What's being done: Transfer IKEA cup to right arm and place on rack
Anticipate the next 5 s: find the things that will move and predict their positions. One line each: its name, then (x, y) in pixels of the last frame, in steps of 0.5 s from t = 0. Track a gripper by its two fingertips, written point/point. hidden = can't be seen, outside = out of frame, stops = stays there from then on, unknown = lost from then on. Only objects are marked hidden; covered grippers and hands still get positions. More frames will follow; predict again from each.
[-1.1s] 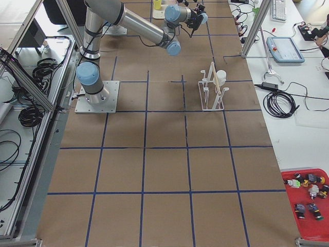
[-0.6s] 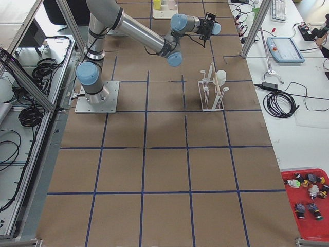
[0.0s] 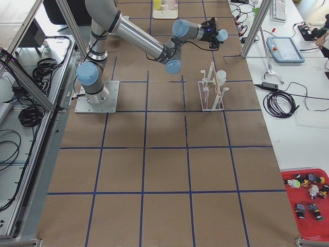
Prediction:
light blue cup: (222, 35) (229, 46) (234, 56) (235, 66) (235, 75) (235, 81) (233, 82) (230, 83) (227, 89) (225, 93) (225, 93)
robot's right gripper: (222, 33)/(223, 43) (231, 40)/(234, 49) (236, 57)/(239, 67) (237, 72)/(240, 82) (238, 77)/(240, 87) (236, 78)/(239, 88) (234, 80)/(236, 90) (232, 79)/(235, 89) (231, 77)/(235, 90) (232, 72)/(236, 86) (227, 61)/(230, 76)

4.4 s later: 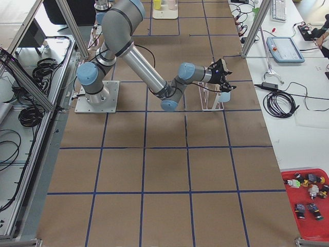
robot's right gripper: (232, 74)/(236, 87) (229, 63)/(231, 77) (217, 56)/(218, 70) (199, 44)/(199, 59) (180, 39)/(182, 50) (173, 35)/(176, 44) (173, 33)/(175, 43) (171, 31)/(173, 41) (170, 31)/(172, 40) (170, 32)/(171, 42) (169, 33)/(171, 43)

